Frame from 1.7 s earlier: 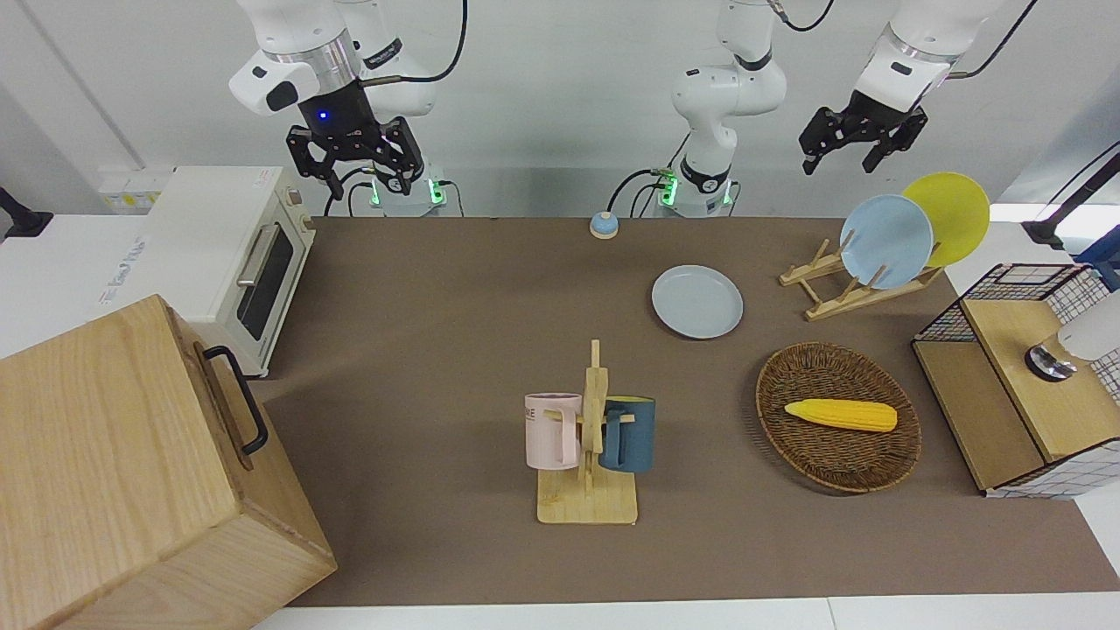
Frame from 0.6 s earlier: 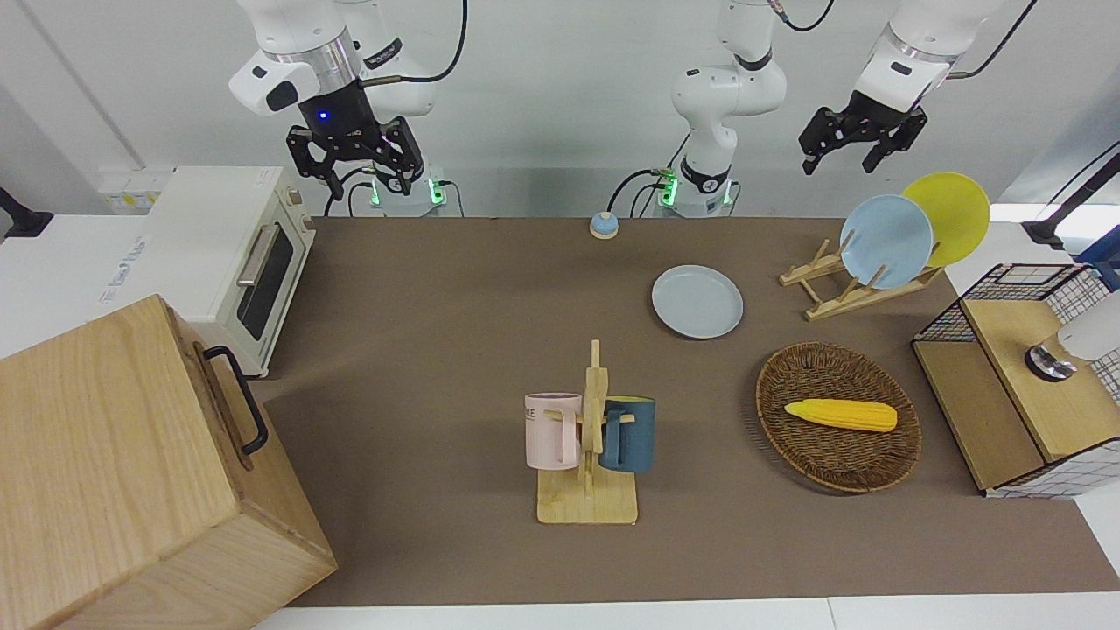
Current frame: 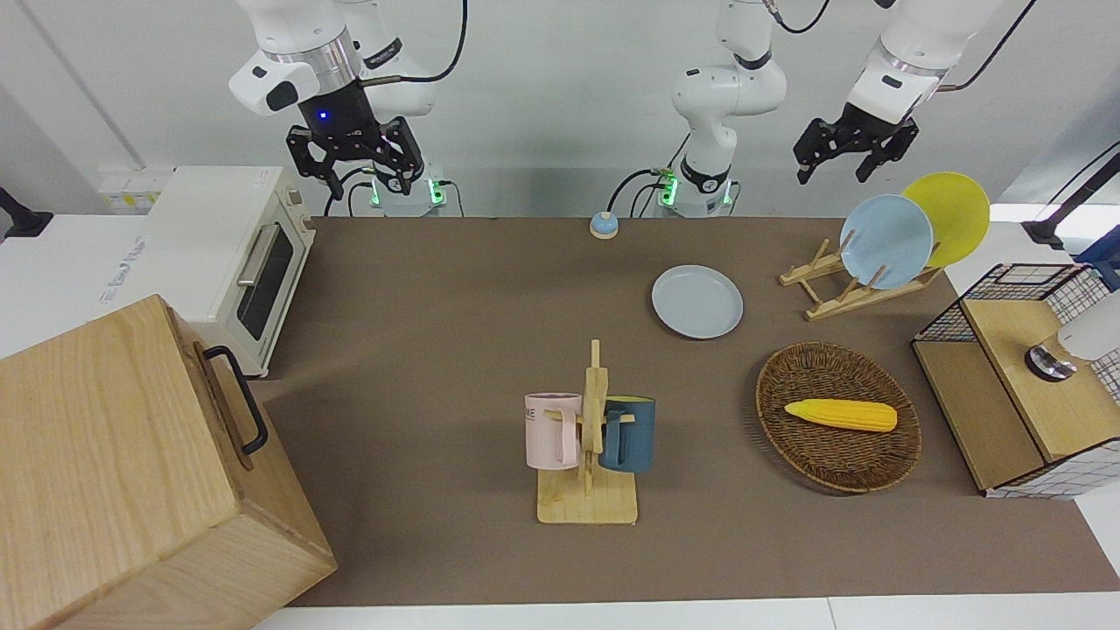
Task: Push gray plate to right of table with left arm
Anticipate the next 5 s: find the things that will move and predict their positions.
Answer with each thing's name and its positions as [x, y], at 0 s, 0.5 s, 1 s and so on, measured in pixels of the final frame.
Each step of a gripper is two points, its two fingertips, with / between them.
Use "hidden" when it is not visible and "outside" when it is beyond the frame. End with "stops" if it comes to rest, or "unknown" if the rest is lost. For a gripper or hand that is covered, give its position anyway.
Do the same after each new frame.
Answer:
gray plate: [697, 301] [697, 301] [697, 301] [697, 301] [697, 301] [697, 301] [697, 301] [696, 299] [694, 289] [689, 291] [655, 292]
robot's left gripper: [803, 181]/[857, 179] [798, 197]/[850, 195] [780, 234]/[828, 232] [759, 260]/[803, 257] [739, 274]/[781, 272] [727, 285]/[766, 284] [723, 285]/[758, 284] [729, 286]/[742, 286] [734, 287]/[736, 287] [730, 287]/[731, 287] [694, 285]/[695, 285]

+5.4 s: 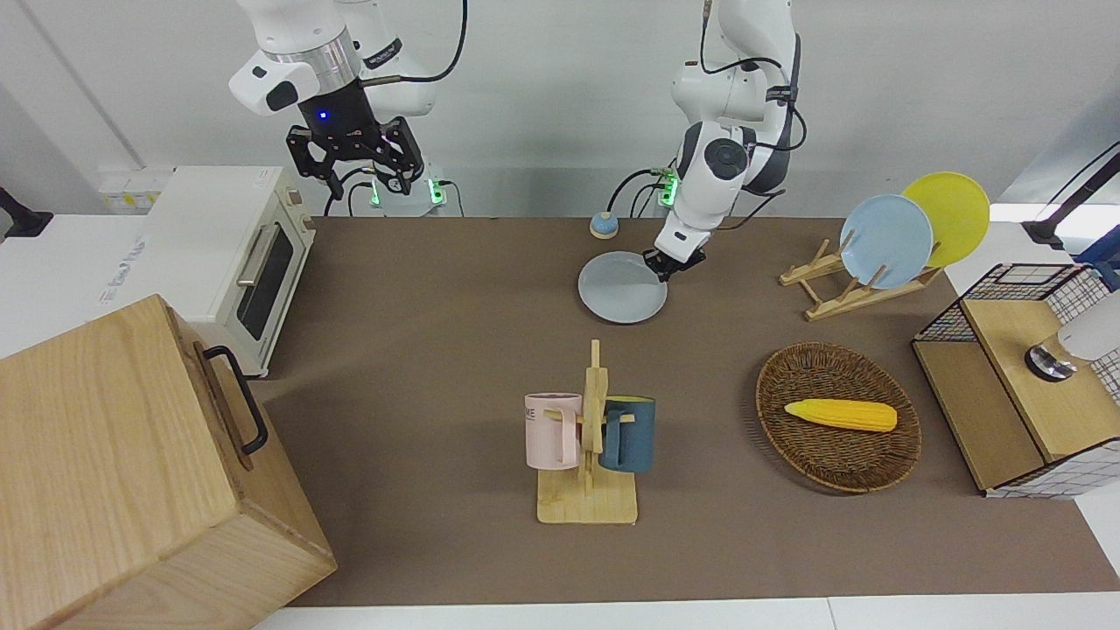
gray plate: [623, 287] [593, 285] [567, 287] [541, 289] [515, 290] [497, 289] [483, 289] stops
robot's left gripper: [662, 279]/[663, 279] [633, 276]/[634, 275] [598, 278]/[599, 278] [576, 280]/[577, 280] [553, 275]/[554, 274] [531, 274]/[532, 274] [521, 275]/[525, 275] [509, 277]/[542, 271] [536, 279]/[577, 272] [596, 273]/[640, 269] [664, 274]/[710, 272]

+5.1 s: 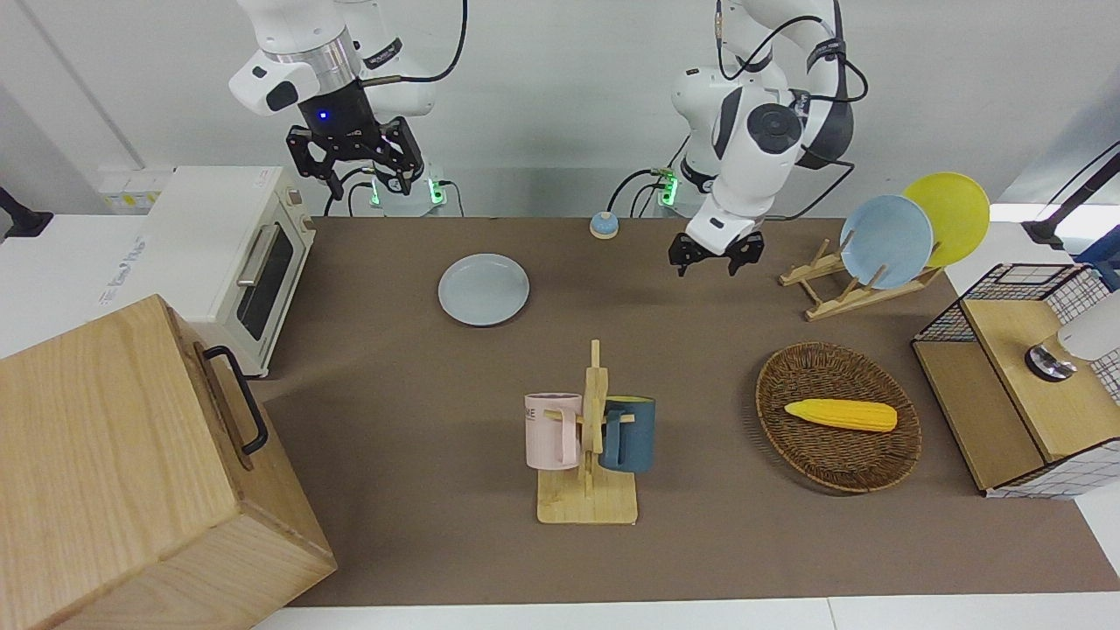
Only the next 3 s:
robot's left gripper: [685, 273]/[731, 272] [765, 252]/[812, 252] [788, 219]/[838, 220] [798, 200]/[851, 202] stops

